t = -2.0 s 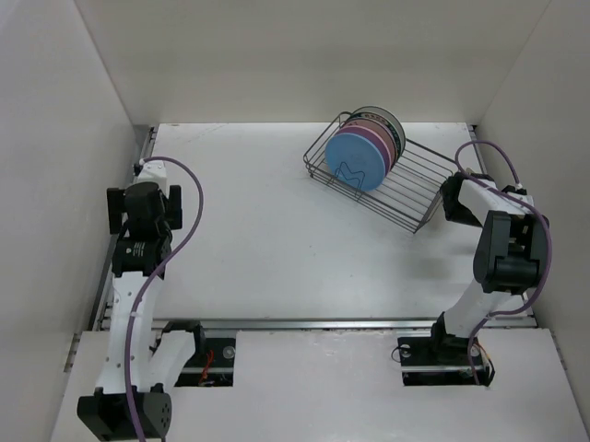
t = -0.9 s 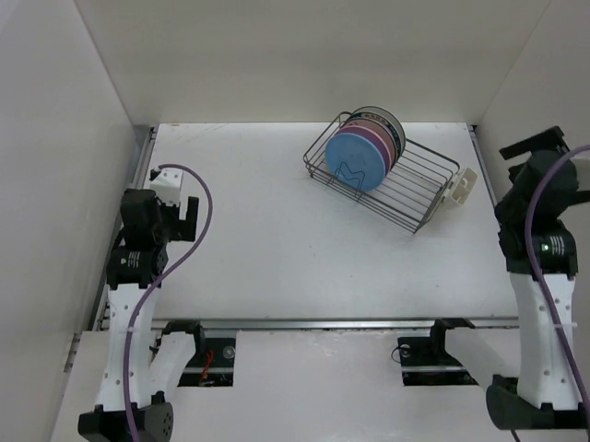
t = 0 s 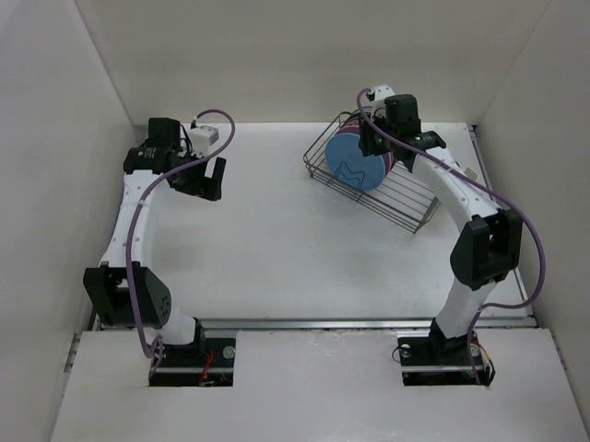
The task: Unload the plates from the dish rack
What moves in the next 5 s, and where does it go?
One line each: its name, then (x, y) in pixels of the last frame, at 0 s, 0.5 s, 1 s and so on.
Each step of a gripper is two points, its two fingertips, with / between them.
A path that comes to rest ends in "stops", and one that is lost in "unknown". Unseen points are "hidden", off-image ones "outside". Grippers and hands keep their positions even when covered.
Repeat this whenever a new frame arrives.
blue plate: (355, 162) (355, 161) (355, 161) (362, 145) (326, 182) (305, 211) (300, 215) stops
pink plate: (360, 155) (360, 155) (360, 155) (360, 155) (360, 155) (360, 155) (360, 155) (360, 154) (366, 145) (355, 148) (346, 159)
robot's left gripper: (191, 187)/(220, 196) (190, 188)/(219, 197) (190, 190)/(218, 199) (187, 191)/(215, 200) (186, 192)/(214, 198) (188, 194)/(215, 200) (188, 200)/(215, 206) (187, 201)/(214, 207) (188, 203)/(215, 208) stops
robot's right gripper: (359, 146)/(371, 142) (363, 143)/(371, 140) (364, 145)/(371, 143) (375, 134)/(381, 132) (338, 147)/(338, 147) (321, 185)/(334, 182) (362, 139)/(377, 139) (375, 140)/(384, 139) (388, 139)/(394, 138) (400, 106)/(400, 106) (380, 154)/(405, 161)

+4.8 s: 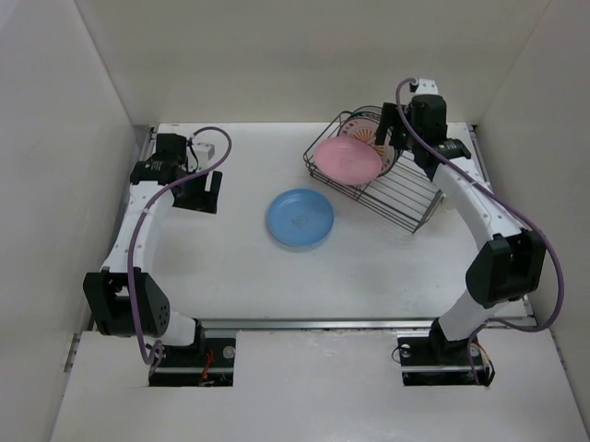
pink plate: (348, 160) (341, 157) (342, 146) (315, 192) (302, 214) stops
orange sunburst plate: (366, 147) (366, 147) (366, 147) (366, 147) (366, 147) (366, 147) (369, 139) (375, 118) (350, 115) (262, 201) (255, 211)
wire dish rack: (383, 173) (383, 173) (383, 173) (383, 173) (383, 173) (383, 173) (380, 172) (373, 169) stops
robot's left gripper: (189, 206)/(215, 210) (190, 208)/(216, 212) (190, 212)/(216, 217) (190, 212)/(216, 217) (190, 212)/(216, 217) (188, 210)/(215, 215) (186, 210)/(212, 215) (186, 210)/(213, 215) (190, 208)/(217, 213) (208, 195)/(234, 201) (231, 219)/(233, 219)
robot's right gripper: (378, 132)/(407, 135) (364, 171)/(368, 173) (370, 152)/(370, 152) (325, 189)/(325, 189) (314, 199)/(341, 193) (369, 123)/(397, 123) (379, 138)/(390, 137) (388, 138)/(389, 138) (381, 107)/(381, 107) (285, 201)/(286, 201) (276, 204)/(280, 201)

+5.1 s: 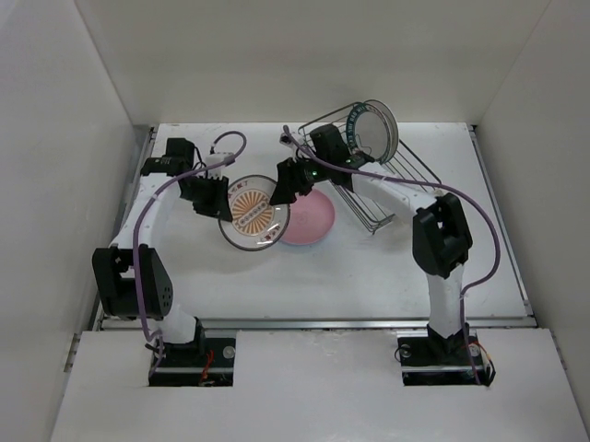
orange sunburst plate: (254, 213) (226, 204) (228, 210) (227, 212) (227, 213) (227, 213) (227, 213) (227, 213) (227, 213) (231, 214) hidden
green-rimmed plate: (370, 135) (370, 135) (370, 135) (370, 135) (370, 135) (373, 125) (346, 97) (272, 178) (259, 193) (239, 206) (230, 214)
robot's left gripper: (229, 218)/(231, 219) (208, 216)/(210, 216) (205, 225)/(213, 220) (189, 226)/(208, 219) (161, 200)/(188, 198) (131, 166)/(170, 162) (176, 172)/(210, 176) (221, 183)/(249, 192) (236, 204)/(240, 205) (197, 209)/(199, 208) (187, 226)/(213, 222)
robot's right gripper: (270, 202)/(281, 194) (332, 116)/(361, 113) (373, 130)/(388, 130) (376, 129)/(390, 128) (381, 132)/(390, 131) (390, 131)/(390, 131) (386, 87)/(386, 87) (290, 185)/(290, 185) (281, 186)/(283, 184) (282, 156)/(300, 146) (312, 143)/(338, 137)

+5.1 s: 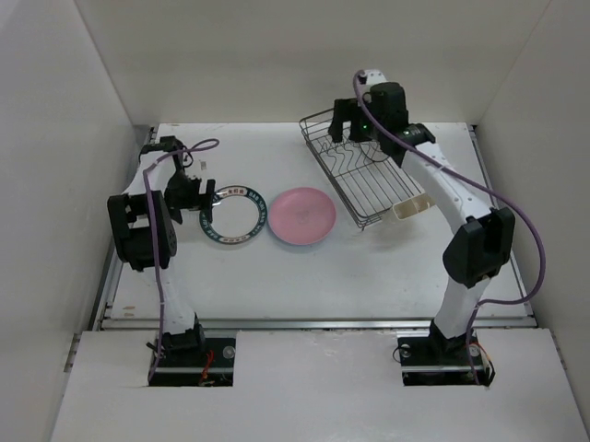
white plate with thin dark rim: (376, 130) (376, 130) (376, 125) (386, 104) (356, 101) (261, 178) (255, 187) (228, 197) (231, 213) stops
robot's left gripper: (183, 222)/(212, 221) (170, 208)/(201, 209) (168, 206)/(199, 208) (169, 206)/(201, 207) (185, 198)/(215, 198) (213, 188)/(238, 191) (225, 196)/(228, 196) (196, 216)/(200, 215) (186, 218)/(210, 214) (112, 196)/(151, 187) (106, 201)/(144, 191)
robot's right gripper: (331, 129)/(360, 126) (389, 95)/(414, 98) (389, 127)/(390, 127) (399, 109)/(401, 109) (370, 103)/(373, 103) (270, 178)/(270, 178) (263, 184)/(270, 177) (271, 173)/(286, 163) (290, 164)/(309, 154) (467, 127)/(495, 154) (494, 148)/(519, 179)

